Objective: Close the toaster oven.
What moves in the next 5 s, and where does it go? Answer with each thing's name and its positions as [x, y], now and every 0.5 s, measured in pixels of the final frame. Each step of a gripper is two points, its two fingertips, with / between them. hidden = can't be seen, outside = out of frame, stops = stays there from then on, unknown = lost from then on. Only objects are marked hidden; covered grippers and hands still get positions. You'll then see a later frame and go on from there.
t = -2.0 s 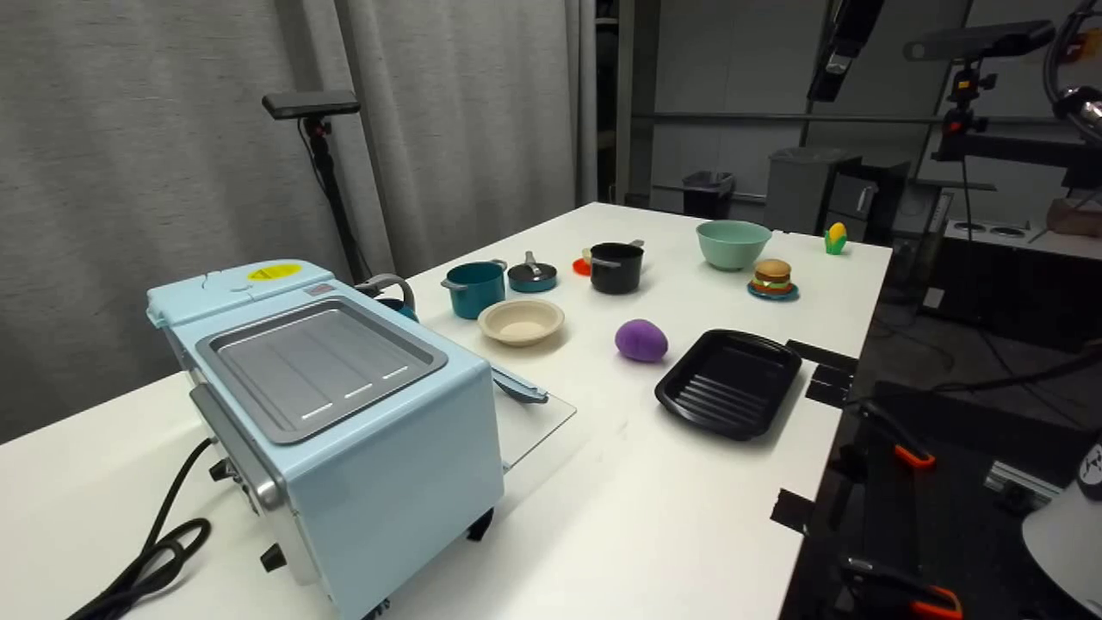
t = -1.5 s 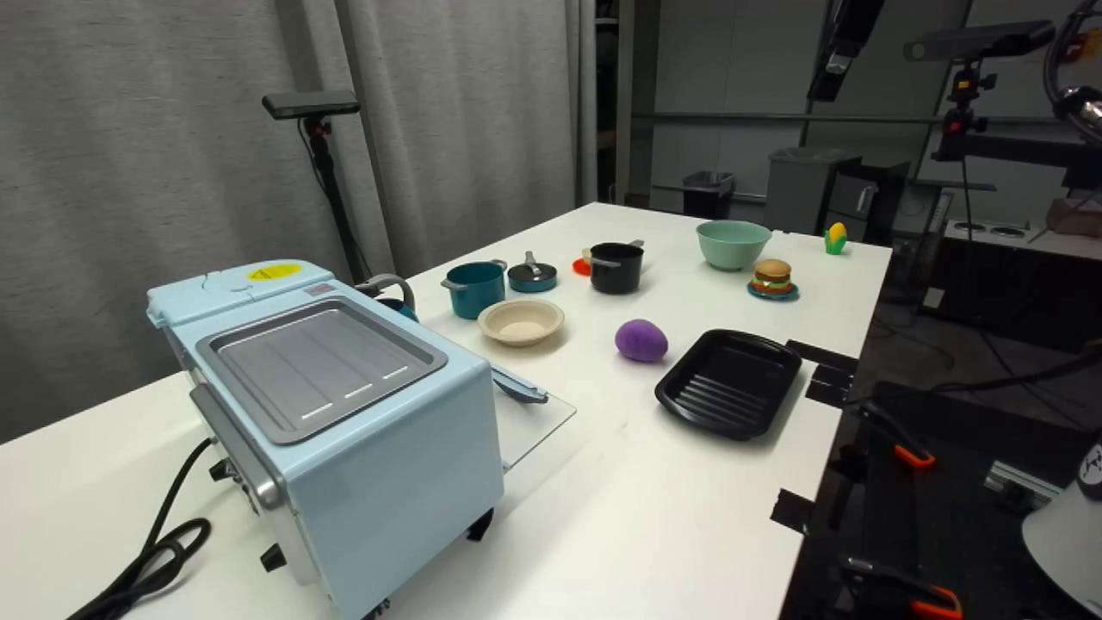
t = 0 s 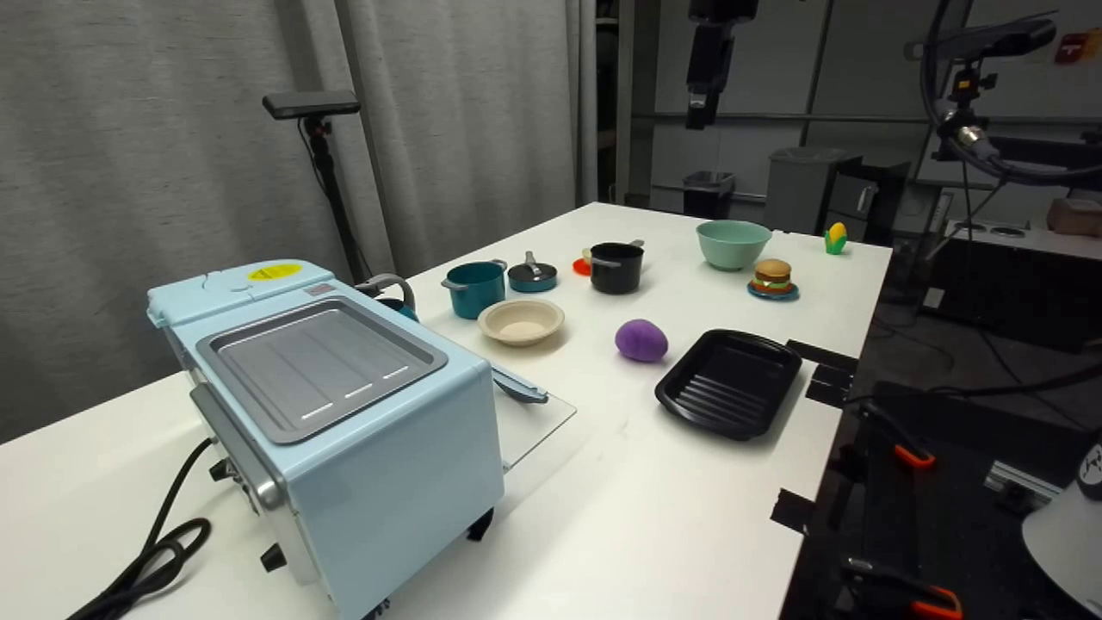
gripper: [706, 123]/[696, 129] [704, 135]/[693, 143] [663, 189]/[648, 198] [632, 254]/[614, 268] [606, 294]/[586, 312] [596, 296]/[576, 313] [595, 311]/[575, 330] [582, 347]/[561, 371] [569, 353]/[547, 378] [561, 361]/[538, 386] [555, 359]/[528, 382]

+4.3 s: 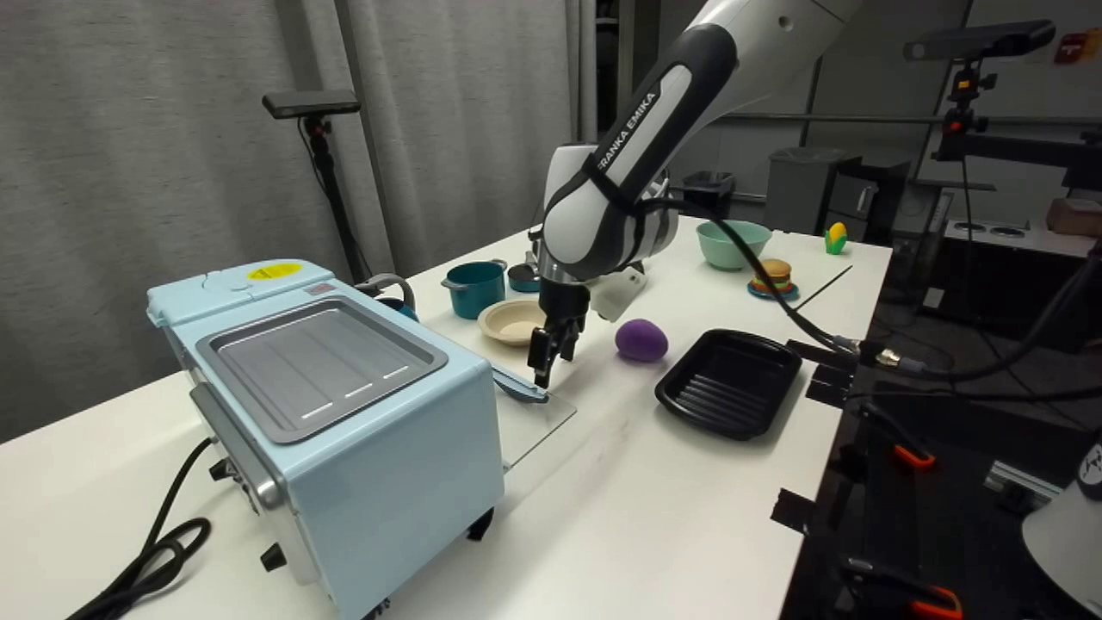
toaster oven glass door: [475, 398] [475, 398] [475, 398] [475, 397] [475, 396] [475, 393] [474, 384] [471, 379] [467, 374] [463, 372] [454, 370]
gripper: [565, 358]/[542, 383] [558, 360]/[533, 384] [551, 360]/[522, 380] [546, 361]/[516, 381] [544, 360]/[514, 378] [540, 354]/[510, 372] [521, 339]/[489, 356] [508, 332]/[474, 346] [496, 322]/[461, 334] [488, 317]/[452, 329] [471, 312]/[431, 321]

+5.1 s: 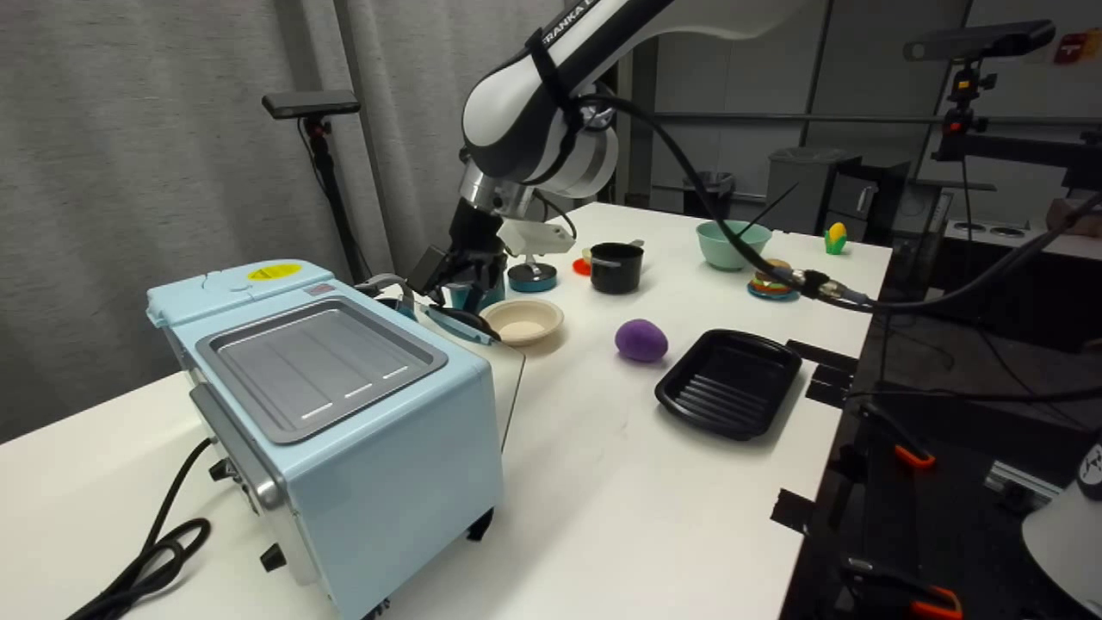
gripper: [468, 312]/[428, 321] [445, 313]/[401, 319] [434, 310]/[389, 315] [435, 290]/[390, 294] [433, 263]/[387, 265] [443, 240]/[397, 241] [469, 255]/[428, 265] [482, 249]/[443, 260] stops

